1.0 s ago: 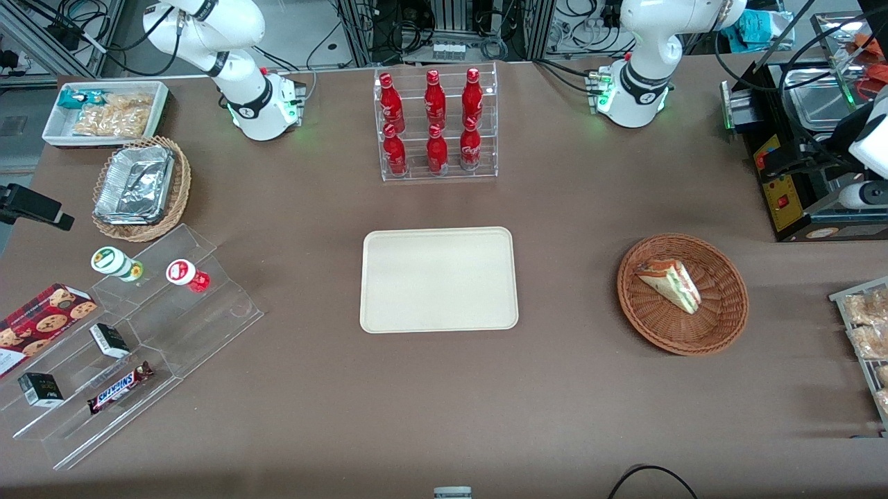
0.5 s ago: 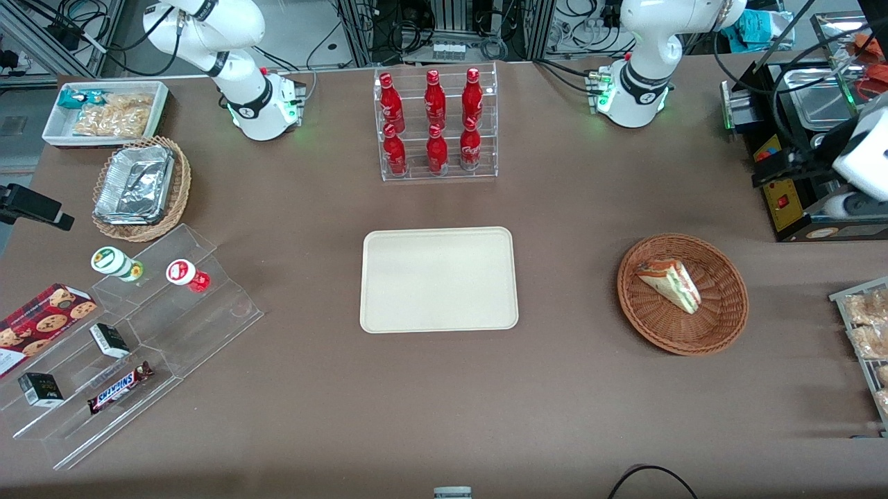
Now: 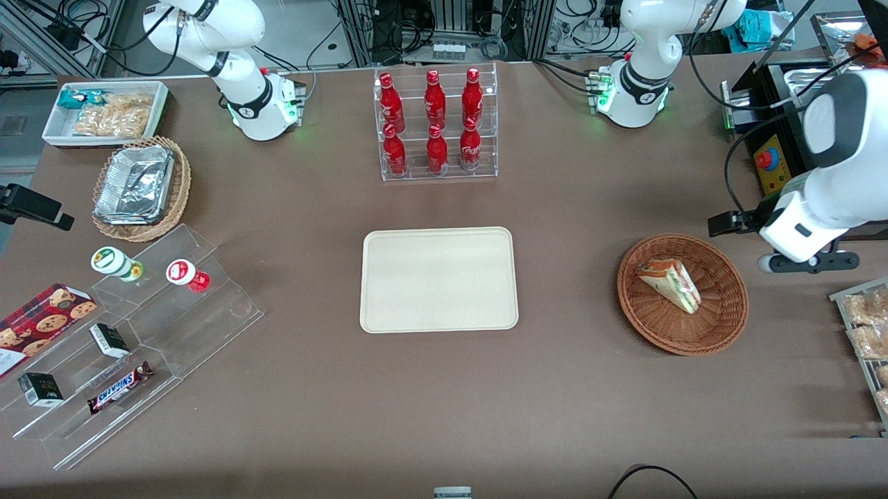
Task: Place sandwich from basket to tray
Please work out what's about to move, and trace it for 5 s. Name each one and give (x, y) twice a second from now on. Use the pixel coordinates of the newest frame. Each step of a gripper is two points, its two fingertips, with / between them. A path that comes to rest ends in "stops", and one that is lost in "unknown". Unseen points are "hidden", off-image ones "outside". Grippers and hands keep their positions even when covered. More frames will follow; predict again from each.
wrapped triangular sandwich: (672, 284) (672, 284) (672, 284) (672, 284) (672, 284) (674, 278) (650, 270) (582, 271) (510, 272) (456, 274) (438, 272)
gripper: (712, 232)/(760, 229) (693, 262)/(732, 248) (678, 288)/(700, 260) (670, 289)/(688, 260) (662, 287)/(675, 264) (668, 279)/(673, 271) (656, 264)/(663, 260) (577, 259)/(584, 258) (501, 260)/(508, 259) (450, 263)/(456, 262) (435, 261)/(441, 260)

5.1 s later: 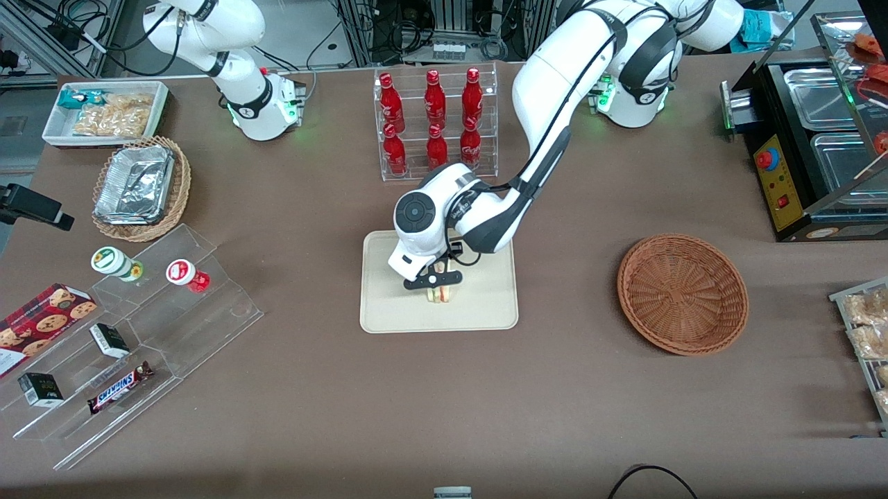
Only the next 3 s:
gripper: (430, 263)/(443, 261) (422, 262)/(459, 255) (474, 262)/(514, 247) (550, 256)/(592, 241) (618, 238)/(664, 224) (671, 208)/(720, 193) (711, 193)/(765, 183)

